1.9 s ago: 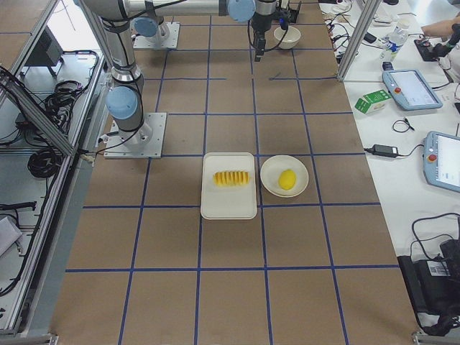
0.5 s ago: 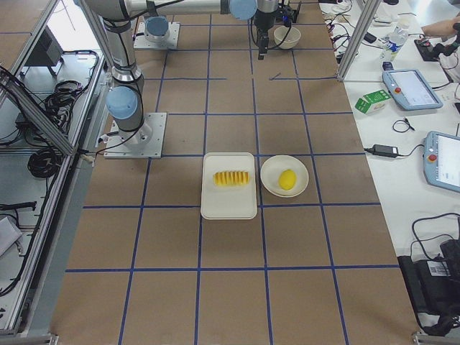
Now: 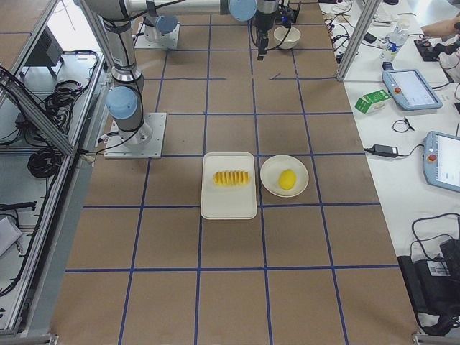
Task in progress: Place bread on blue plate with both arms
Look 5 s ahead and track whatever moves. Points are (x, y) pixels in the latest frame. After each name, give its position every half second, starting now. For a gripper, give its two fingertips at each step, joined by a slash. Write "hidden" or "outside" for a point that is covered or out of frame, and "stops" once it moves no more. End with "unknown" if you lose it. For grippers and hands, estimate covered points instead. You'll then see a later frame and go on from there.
blue plate: hidden hidden hidden hidden hidden hidden hidden (252, 9) (255, 35) (258, 61) (258, 75)
left gripper: (260, 60)/(262, 55) (260, 61)/(262, 56) (260, 62)/(262, 57) (260, 62)/(262, 57) (260, 62)/(262, 57) (258, 86)/(260, 81) (255, 111)/(258, 106) (253, 136)/(256, 131) (247, 156)/(249, 149) (241, 175)/(242, 167) (238, 185)/(239, 177)

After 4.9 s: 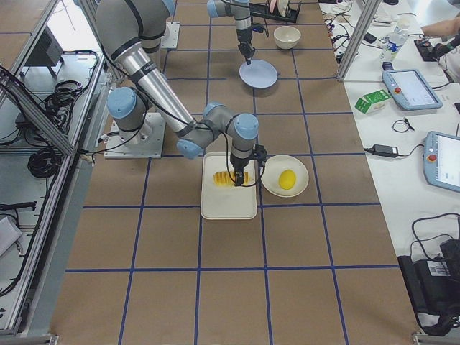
ridged yellow bread: (231, 178) (230, 179) (230, 172) (235, 148) (244, 118) (253, 92) (259, 83) (264, 77) stops
left gripper: (239, 185)/(240, 177) (237, 185)/(238, 178) (237, 176)/(238, 169) (242, 152)/(243, 146) (249, 120)/(250, 115) (258, 94)/(259, 89) (263, 85)/(264, 80) (267, 79)/(268, 73) (267, 78)/(267, 73) (262, 69)/(263, 64) (257, 61)/(259, 56)
right gripper: (249, 64)/(248, 61) (252, 59)/(248, 54) (254, 56)/(248, 50) outside outside outside outside outside outside outside outside

